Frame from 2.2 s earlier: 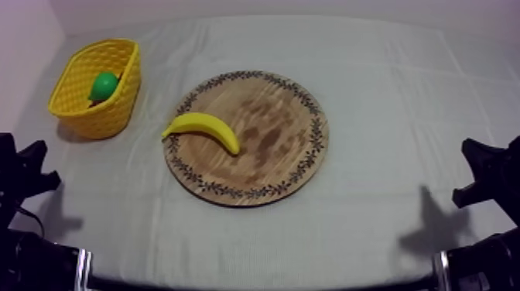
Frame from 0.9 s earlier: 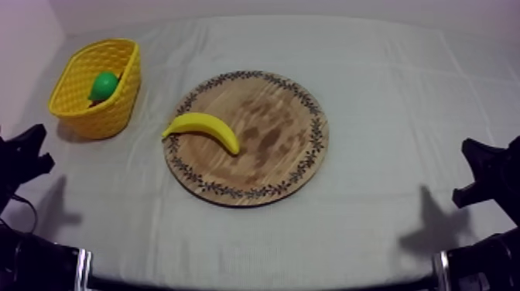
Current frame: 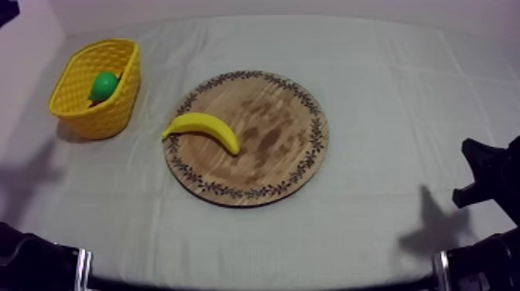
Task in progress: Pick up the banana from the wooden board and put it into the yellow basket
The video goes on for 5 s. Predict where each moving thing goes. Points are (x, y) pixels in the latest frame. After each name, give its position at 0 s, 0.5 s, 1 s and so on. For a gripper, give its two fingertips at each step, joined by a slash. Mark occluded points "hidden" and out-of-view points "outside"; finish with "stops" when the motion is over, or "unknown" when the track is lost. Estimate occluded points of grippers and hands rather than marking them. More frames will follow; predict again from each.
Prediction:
robot's left gripper: (14, 18)/(14, 18) outside outside outside outside outside/(151, 31) (132, 16)/(148, 59) (157, 52)/(165, 92) (175, 75)/(182, 110) (181, 94)/(187, 126) (191, 103)/(196, 134)

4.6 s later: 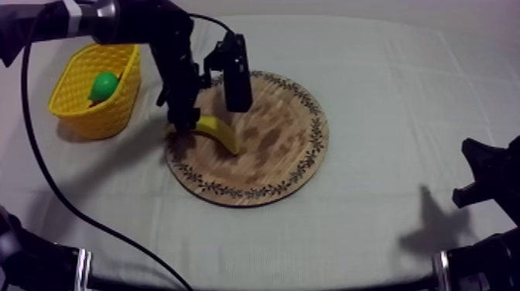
yellow banana: (204, 127) (205, 125) (207, 124) (201, 112) (192, 92) (173, 69) (140, 41) (107, 13) (89, 1) (91, 21) (92, 53)
robot's left gripper: (183, 95)/(188, 128) (193, 104)/(197, 134) (197, 105)/(201, 133) (195, 107)/(197, 123) (189, 95)/(191, 110) (159, 59)/(164, 76) (110, 40)/(122, 55) (89, 4)/(106, 9) outside (73, 31)/(90, 31) (77, 66)/(93, 66)

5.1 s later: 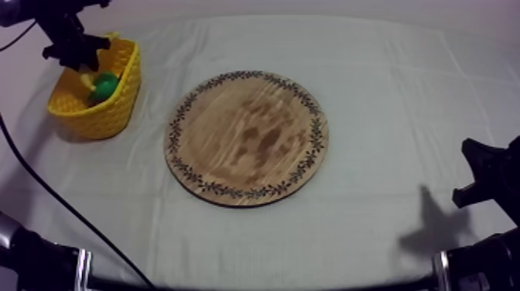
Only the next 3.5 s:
yellow banana: (93, 59) (83, 83) (88, 88) stops
robot's left gripper: (77, 70)/(93, 70) (66, 72)/(93, 72) (63, 56)/(82, 56) (62, 34)/(65, 34) (38, 32)/(38, 32) (16, 88)/(17, 88) (35, 143)/(36, 143) (42, 149)/(42, 149)

